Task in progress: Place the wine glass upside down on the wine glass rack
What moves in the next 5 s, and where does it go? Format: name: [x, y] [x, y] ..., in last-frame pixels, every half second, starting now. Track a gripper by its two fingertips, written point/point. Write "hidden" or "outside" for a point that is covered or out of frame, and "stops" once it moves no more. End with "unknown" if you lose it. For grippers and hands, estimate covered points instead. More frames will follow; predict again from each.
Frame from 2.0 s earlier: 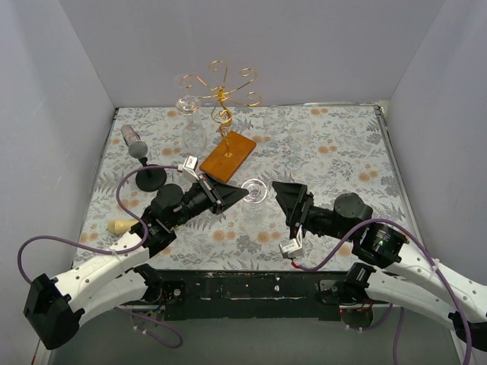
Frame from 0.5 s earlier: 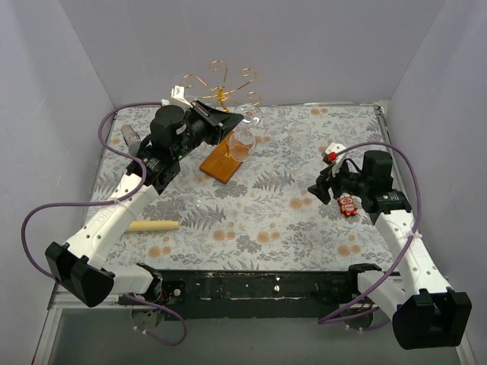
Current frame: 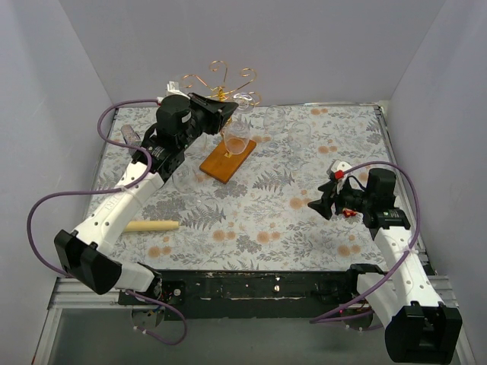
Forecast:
clear wine glass: [238, 127] [234, 125] [230, 123] [223, 123] [219, 126] [221, 133] [223, 135] stops
robot's left gripper: [234, 105]/[235, 104] [231, 100]/[231, 98] [225, 98]/[226, 96] [218, 98]/[218, 97] [213, 104]/[213, 103] [214, 109]/[215, 107] [222, 115]/[222, 114] [223, 118]/[226, 107] [224, 126]/[229, 106] [215, 131]/[224, 110] [193, 145]/[210, 139]

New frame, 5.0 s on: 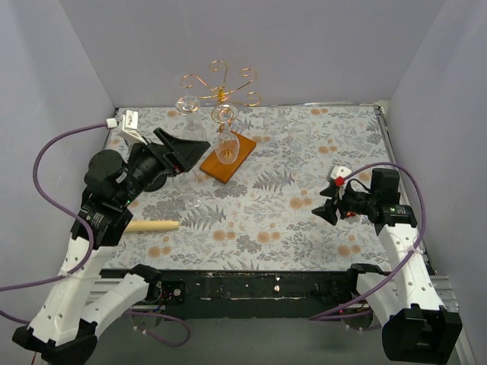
robot's left gripper: [192, 147]/[209, 142] [180, 171]/[201, 173] [171, 177]/[194, 177] [169, 182]/[192, 180] [170, 184]/[192, 181] [168, 187]/[191, 182] [168, 189]/[192, 183] stops

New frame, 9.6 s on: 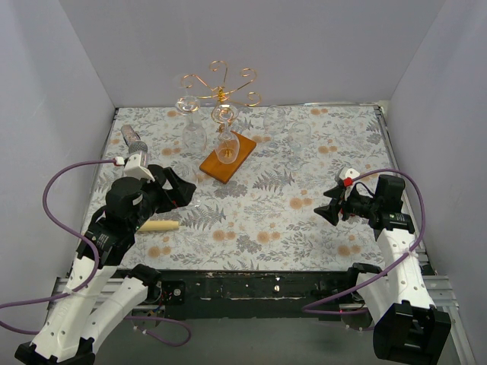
robot's left gripper: [169, 191]/[194, 185] [169, 191]/[194, 185] [170, 191]/[194, 185] [170, 191]/[195, 185] [170, 190]/[195, 184] [169, 188]/[195, 183] [170, 182]/[196, 177] [182, 170]/[199, 168] [188, 169]/[196, 168] [191, 171]/[195, 171] [194, 173]/[195, 173]

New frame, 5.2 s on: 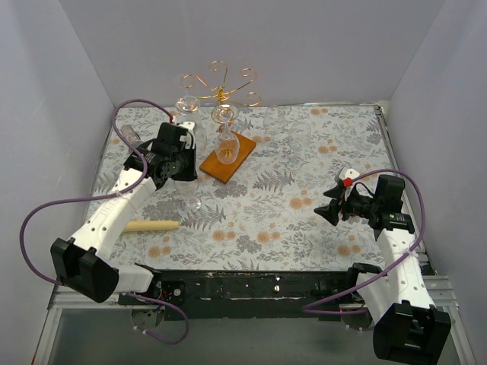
clear wine glass: [187, 189] [199, 189] [209, 192] [217, 195] [231, 200] [241, 203] [247, 203] [253, 204] [259, 201] [263, 198] [266, 196]
robot's left gripper: [194, 175]/[195, 175] [199, 178]/[200, 178] [207, 181]/[208, 181] [216, 184]/[217, 184] [233, 192]/[234, 192] [241, 192]/[242, 192] [248, 192]/[248, 193] [251, 192]/[252, 192] [255, 189]/[256, 189] [260, 186]/[261, 186] [264, 186]/[265, 186]
robot's right gripper: [314, 209]/[323, 194] [314, 209]/[323, 194] [314, 209]/[323, 194] [314, 209]/[323, 194] [314, 209]/[323, 194] [314, 209]/[323, 194] [313, 210]/[322, 195] [312, 207]/[320, 195] [302, 204]/[308, 198] [286, 203]/[293, 202] [283, 203]/[286, 203]

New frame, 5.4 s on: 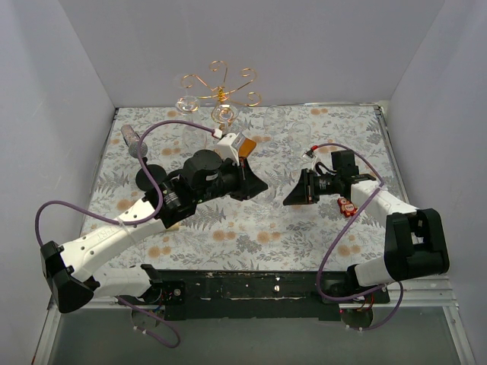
clear wine glass: [269, 195] [269, 197] [268, 199] [267, 202] [267, 203] [269, 202] [271, 202] [274, 205] [281, 202] [295, 187] [293, 188]
robot's left gripper: [266, 185]/[267, 185] [266, 186]/[267, 186] [265, 191]/[265, 192] [256, 196]/[266, 198] [244, 189]/[263, 193] [229, 187]/[250, 191] [213, 185]/[236, 189] [207, 186]/[230, 189] [204, 186]/[227, 188] [216, 184]/[236, 186] [231, 183]/[245, 180]
robot's right gripper: [283, 202]/[284, 202] [283, 203]/[283, 203] [285, 201]/[285, 201] [288, 199]/[288, 199] [291, 198]/[291, 198] [297, 195]/[297, 195] [301, 194]/[301, 194] [306, 197]/[306, 197] [314, 190]/[314, 190] [327, 167]/[327, 167] [316, 153]/[316, 153]

